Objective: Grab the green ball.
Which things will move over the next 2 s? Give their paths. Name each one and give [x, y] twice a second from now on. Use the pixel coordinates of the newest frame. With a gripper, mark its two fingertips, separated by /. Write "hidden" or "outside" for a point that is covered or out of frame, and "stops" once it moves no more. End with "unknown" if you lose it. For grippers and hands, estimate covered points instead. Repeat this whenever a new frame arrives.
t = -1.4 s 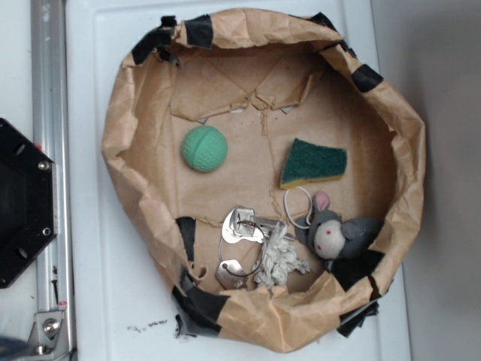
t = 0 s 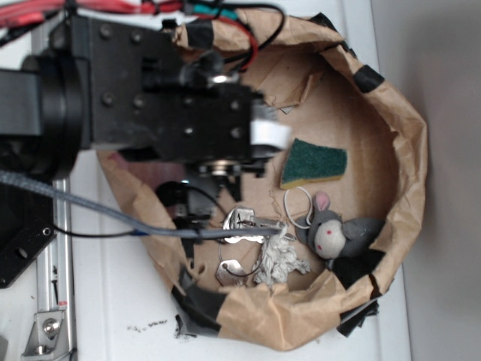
robot's right gripper: [211, 131]/[208, 203] [213, 115]/[202, 180] [231, 128]/[223, 185] [231, 144]/[230, 187] [245, 132]/[249, 177]

